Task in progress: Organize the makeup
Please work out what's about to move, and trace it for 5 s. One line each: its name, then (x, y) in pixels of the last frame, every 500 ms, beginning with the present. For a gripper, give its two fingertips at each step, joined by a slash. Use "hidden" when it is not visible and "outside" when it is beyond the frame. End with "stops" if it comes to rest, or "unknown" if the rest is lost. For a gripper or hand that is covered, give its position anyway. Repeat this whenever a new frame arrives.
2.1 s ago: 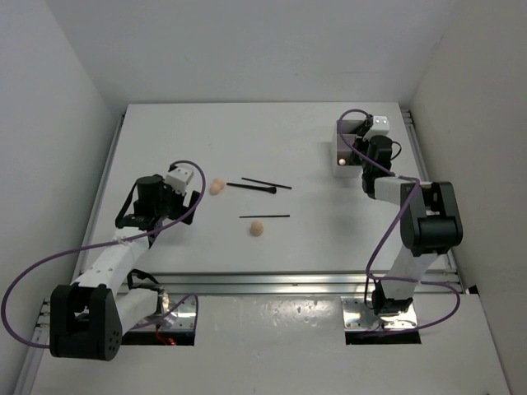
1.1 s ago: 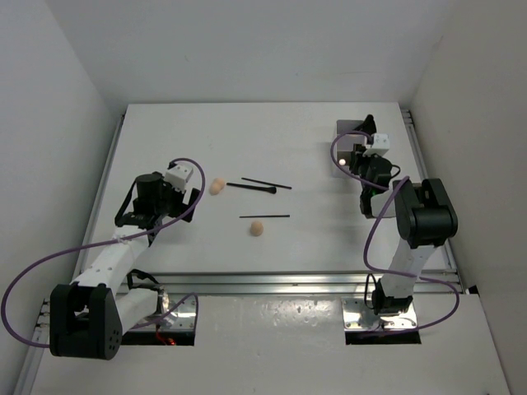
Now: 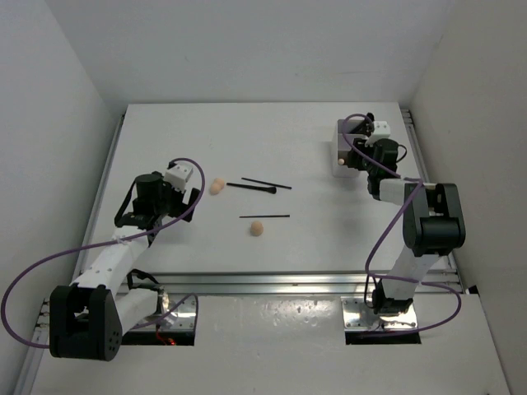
peach gourd-shaped makeup sponge: (217, 187) (217, 187) (217, 187) (217, 187) (217, 187) (217, 187) (217, 187) (217, 187) (216, 181) (211, 160) (256, 162)
robot's left gripper: (169, 193)/(194, 204) (169, 194)/(194, 205) (169, 194)/(194, 206) (169, 194)/(194, 205) (169, 194)/(194, 205) (170, 193)/(194, 206) (188, 171)/(209, 186) (211, 179)/(222, 187) (219, 190)/(220, 191) (210, 171)/(210, 171) (259, 162)/(259, 162)
robot's right gripper: (350, 153)/(364, 153) (354, 146)/(367, 146) (358, 145)/(363, 145) (357, 144)/(362, 144) (358, 148)/(364, 148) (355, 154)/(368, 154) (356, 134)/(384, 134) (348, 173)/(376, 171) (348, 171)/(376, 169) (347, 171)/(373, 168) (282, 179)/(288, 159)

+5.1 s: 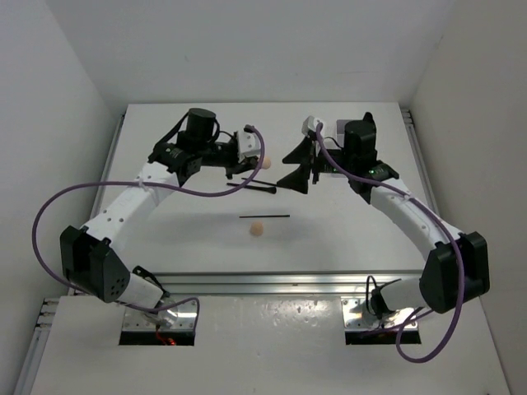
peach gourd-shaped makeup sponge: (263, 163) (268, 171) (267, 171) (291, 154) (346, 136) (347, 147) (347, 147) (347, 142) (347, 138) (344, 148) (344, 148)
robot's left gripper: (262, 165)/(262, 165) (270, 177)/(270, 177) (269, 175)/(269, 177) (246, 154)/(257, 182) (211, 172)/(230, 194) (205, 169)/(225, 189) (204, 171)/(225, 191) (205, 170)/(225, 190) (205, 170)/(225, 190) (204, 170)/(225, 190) (198, 174)/(220, 192)
robot's right gripper: (278, 181)/(283, 161) (268, 176)/(270, 162) (268, 172)/(268, 171) (293, 145)/(293, 145) (345, 138)/(346, 138) (346, 143)/(347, 144) (348, 143)/(349, 143) (347, 140)/(348, 140) (347, 135)/(348, 135) (339, 144)/(348, 146) (321, 137)/(342, 134)

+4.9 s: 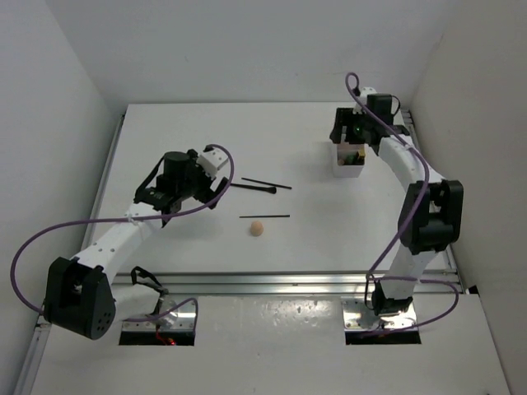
peach egg-shaped makeup sponge: (257, 228) (257, 228) (257, 228) (260, 219) (285, 158) (339, 148) (352, 144) (352, 145) hidden hidden hidden
robot's left gripper: (202, 172)/(223, 191) (163, 193)/(191, 195) (158, 210)/(185, 208) (156, 209)/(183, 206) (152, 210)/(178, 205) (154, 215)/(179, 210) (157, 216)/(182, 212) (157, 215)/(182, 211) (157, 213)/(182, 209) (185, 177)/(200, 189) (254, 174)/(251, 191)
robot's right gripper: (330, 137)/(351, 136) (254, 223)/(262, 204) (254, 233)/(261, 219) (255, 226)/(255, 226) (298, 141)/(298, 141) (354, 141)/(355, 141) (353, 139)/(354, 139) (345, 146)/(359, 146) (309, 151)/(324, 140) (283, 182)/(295, 175) (307, 198)/(321, 192)

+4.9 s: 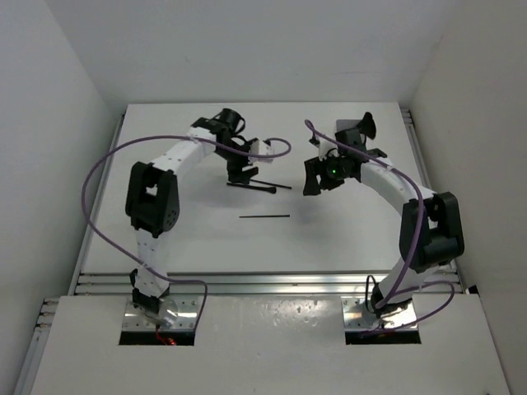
black makeup brush with rounded head: (252, 188) (252, 188) (252, 188) (252, 190) (254, 192) (260, 195) (280, 149) (289, 146) (287, 149) stops
robot's left gripper: (249, 166)/(248, 184) (256, 179)/(253, 193) (254, 185)/(252, 195) (255, 191)/(255, 192) (256, 194)/(256, 195) (261, 199)/(261, 199) (280, 145)/(280, 145) (291, 149)/(291, 149) (289, 150)/(289, 150) stops
robot's right gripper: (304, 193)/(319, 187) (311, 204)/(325, 199) (310, 203)/(324, 199) (312, 203)/(326, 199) (316, 200)/(331, 195) (327, 191)/(343, 189) (309, 163)/(323, 160) (291, 146)/(304, 145) (288, 147)/(297, 147) (292, 140)/(301, 141) (287, 141)/(288, 141)

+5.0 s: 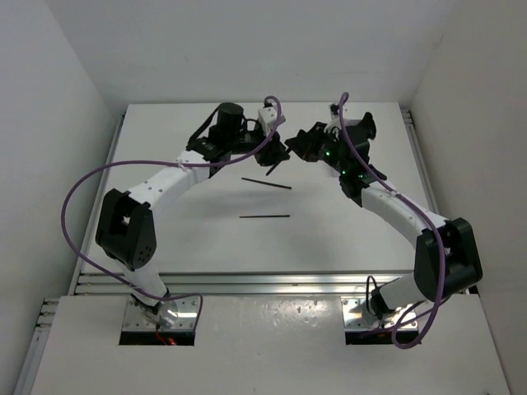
black makeup brush with rounded head: (287, 153) (330, 116) (345, 120) hidden hidden hidden hidden hidden hidden hidden hidden
thin black makeup brush: (264, 216) (264, 216) (264, 216) (264, 216) (263, 212) (261, 205) (259, 198) (259, 197) (258, 196) (260, 188) (269, 172)
robot's left gripper: (287, 149)/(291, 157) (266, 148)/(278, 171) (256, 163)/(265, 187) (262, 191)/(260, 208) (272, 217)/(267, 230) (275, 213)/(273, 226) (265, 174)/(271, 188) (259, 187)/(266, 200) (262, 194)/(263, 196) (264, 203)/(264, 203) (278, 162)/(278, 162)
robot's right gripper: (287, 141)/(288, 141) (337, 98)/(339, 98) (350, 105)/(352, 105) (341, 124)/(362, 123) (355, 126)/(381, 124) (360, 157)/(388, 152) (360, 161)/(387, 157) (359, 163)/(386, 159) (359, 163)/(386, 159) (353, 168)/(378, 163) (306, 172)/(322, 166)

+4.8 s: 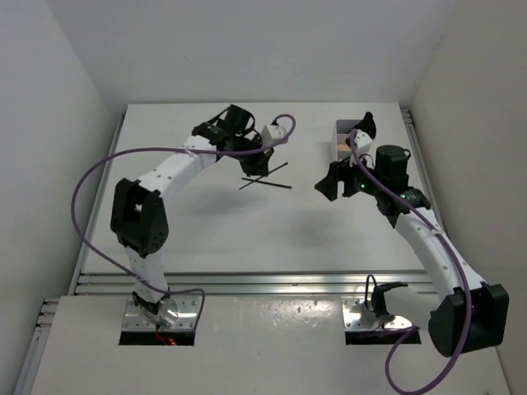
thin black makeup brush: (263, 176) (277, 166) (282, 167) (282, 172) (288, 166) (310, 148) (347, 120) hidden hidden hidden hidden
robot's left gripper: (269, 175)/(269, 175) (286, 161)/(286, 161) (287, 168)/(287, 168) (288, 163)/(288, 163) (290, 159)/(292, 164) (270, 142)/(284, 164) (234, 150)/(251, 170) (215, 158)/(235, 176) (205, 169)/(222, 188) (266, 165)/(265, 179) (267, 178)/(267, 191)
robot's right gripper: (316, 184)/(335, 175) (297, 159)/(313, 156) (292, 157)/(304, 156) (290, 153)/(300, 153) (290, 149)/(290, 149) (326, 110)/(327, 110) (349, 105)/(350, 105) (337, 114)/(359, 113) (311, 108)/(341, 112) (321, 151)/(349, 147) (322, 170)/(349, 166)

